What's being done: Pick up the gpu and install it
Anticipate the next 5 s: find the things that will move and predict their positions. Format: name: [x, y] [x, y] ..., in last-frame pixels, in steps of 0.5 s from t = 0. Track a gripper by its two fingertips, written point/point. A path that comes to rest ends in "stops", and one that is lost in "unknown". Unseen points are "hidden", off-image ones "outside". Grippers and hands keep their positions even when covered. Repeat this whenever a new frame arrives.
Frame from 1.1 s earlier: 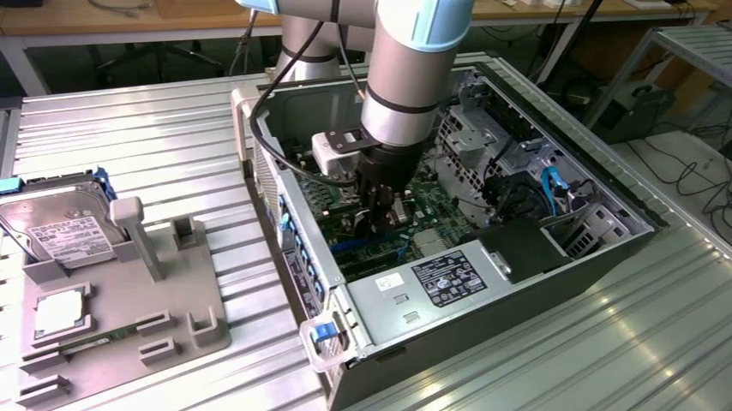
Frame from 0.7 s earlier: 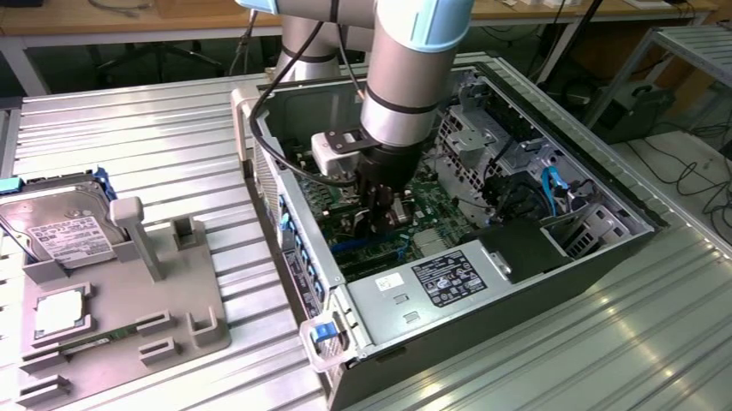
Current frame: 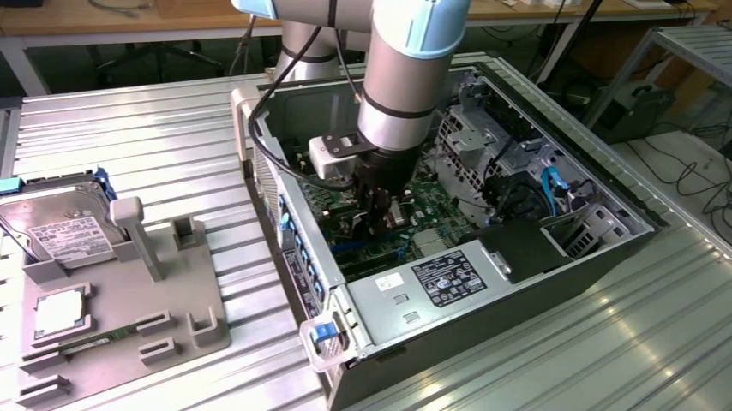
gripper: [364, 228]/[369, 238] [363, 229]/[368, 239] [362, 230]/[368, 240] [360, 233]/[365, 243] [360, 233]/[365, 243] [359, 233]/[365, 244] [361, 223]/[368, 237] [364, 211]/[371, 226] [365, 209]/[372, 223] [368, 215]/[369, 217] [368, 216]/[368, 216]

